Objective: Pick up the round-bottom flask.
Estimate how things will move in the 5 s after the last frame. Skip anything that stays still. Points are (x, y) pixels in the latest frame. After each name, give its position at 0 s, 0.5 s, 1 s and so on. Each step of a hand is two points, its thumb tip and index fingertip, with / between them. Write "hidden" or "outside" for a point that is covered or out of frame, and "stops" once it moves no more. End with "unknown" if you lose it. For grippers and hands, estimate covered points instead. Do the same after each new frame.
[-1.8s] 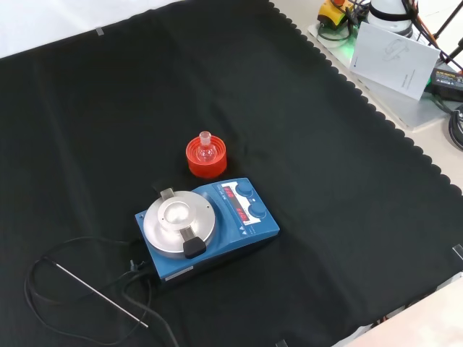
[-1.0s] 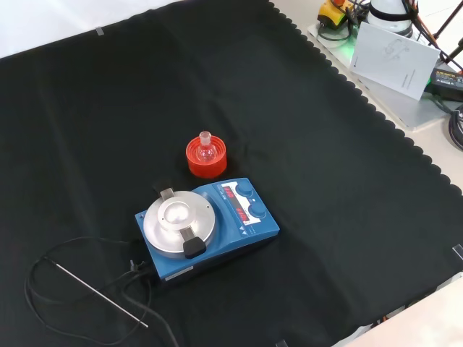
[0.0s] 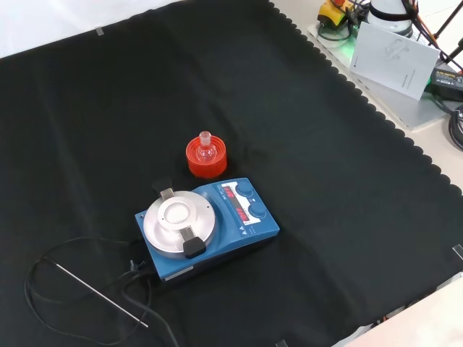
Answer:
white and black robot hand: outside outside outside outside outside (249, 38)/(201, 46) (247, 54)/(199, 64) (243, 65)/(195, 79) (237, 74)/(190, 91) (232, 83)/(185, 103) (229, 89)/(183, 109)

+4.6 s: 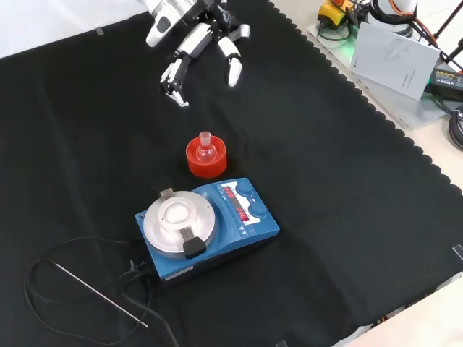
white and black robot hand: (231, 85)/(184, 106) (228, 90)/(182, 109) (226, 94)/(180, 113) (219, 99)/(173, 117) (219, 109)/(172, 123) (226, 118)/(179, 131) (227, 121)/(182, 135) (228, 123)/(182, 138) (226, 124)/(182, 139) (226, 126)/(183, 140) (228, 128)/(185, 143)

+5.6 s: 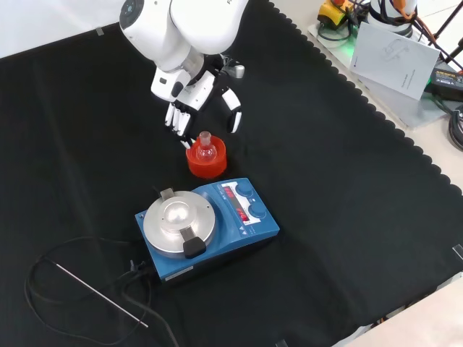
white and black robot hand: (231, 132)/(190, 147) (233, 132)/(193, 147) (234, 133)/(195, 147) (233, 134)/(197, 148) (228, 136)/(196, 148) (223, 138)/(195, 149) stops

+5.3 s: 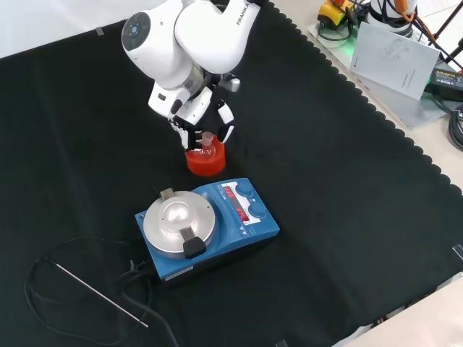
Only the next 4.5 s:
glass round-bottom flask: (205, 147) (206, 147) (205, 148) (205, 147) (205, 146) (205, 143) (207, 139) (211, 134) (214, 131) (214, 130)
white and black robot hand: (221, 142)/(201, 148) (218, 142)/(203, 147) (216, 143)/(203, 149) (213, 142)/(202, 148) (213, 141)/(202, 146) (214, 138)/(203, 143) (216, 134)/(205, 139) (219, 129)/(208, 134) (222, 126)/(212, 131) (224, 125)/(213, 129)

